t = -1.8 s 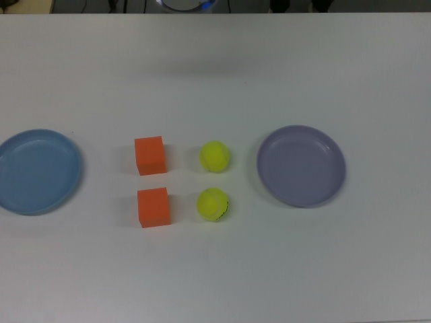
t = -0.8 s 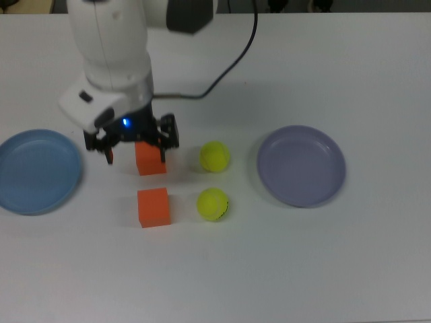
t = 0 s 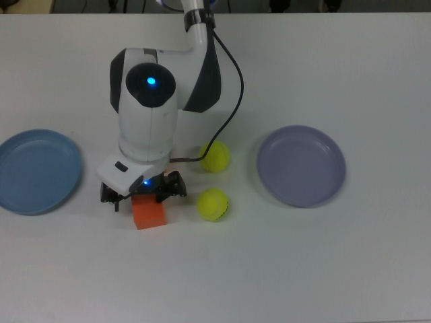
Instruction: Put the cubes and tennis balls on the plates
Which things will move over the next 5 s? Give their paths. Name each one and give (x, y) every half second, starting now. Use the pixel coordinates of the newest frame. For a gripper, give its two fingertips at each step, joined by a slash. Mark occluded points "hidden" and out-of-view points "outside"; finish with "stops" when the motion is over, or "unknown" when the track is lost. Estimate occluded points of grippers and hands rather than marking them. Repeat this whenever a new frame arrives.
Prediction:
orange cube: (148, 211) (158, 213) (156, 215) (156, 215) (158, 214) (146, 217) (38, 192) (31, 181) (29, 178) stops
gripper: (116, 206)/(158, 204) (128, 208)/(169, 206) (116, 204)/(160, 204) (128, 205)/(171, 203) (137, 209)/(176, 206) (125, 210)/(153, 209) (25, 179)/(55, 185) (13, 168)/(54, 179) (73, 122)/(118, 130) (134, 120)/(174, 121) (127, 147)/(165, 148)

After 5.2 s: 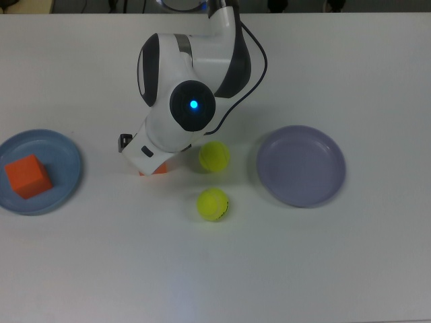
orange cube: (151, 156) (105, 158) (62, 155) (47, 155) stops
yellow tennis ball: (213, 205) (213, 205) (213, 205) (213, 205) (213, 205) (213, 205) (206, 208) (224, 206) (290, 168) (291, 164) (288, 163)
gripper: (129, 149)/(161, 150) (61, 136)/(90, 142) (29, 136)/(62, 143) (56, 142)/(102, 149) (159, 167)/(202, 163) (188, 201)/(228, 193) (189, 206)/(216, 201) (212, 204)/(239, 197) (270, 167)/(299, 160) (266, 159)/(306, 153) (199, 146)/(238, 144)

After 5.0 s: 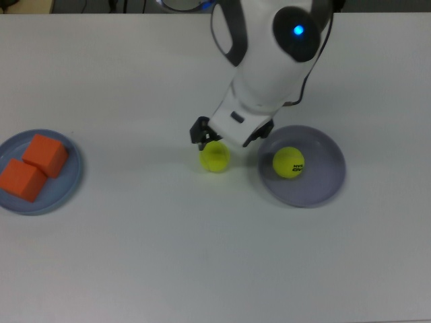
yellow tennis ball: (288, 163) (287, 160) (287, 160) (287, 160) (289, 157) stops
yellow tennis ball: (215, 156) (213, 156) (212, 162) (246, 181) (297, 172) (304, 181) (323, 174) (330, 173) stops
gripper: (199, 146)/(238, 144) (190, 153)/(227, 150) (187, 156)/(213, 154) (228, 181)/(254, 177) (277, 173)/(304, 168) (275, 169)/(313, 163) (222, 128)/(270, 130) (129, 68)/(183, 73) outside outside outside

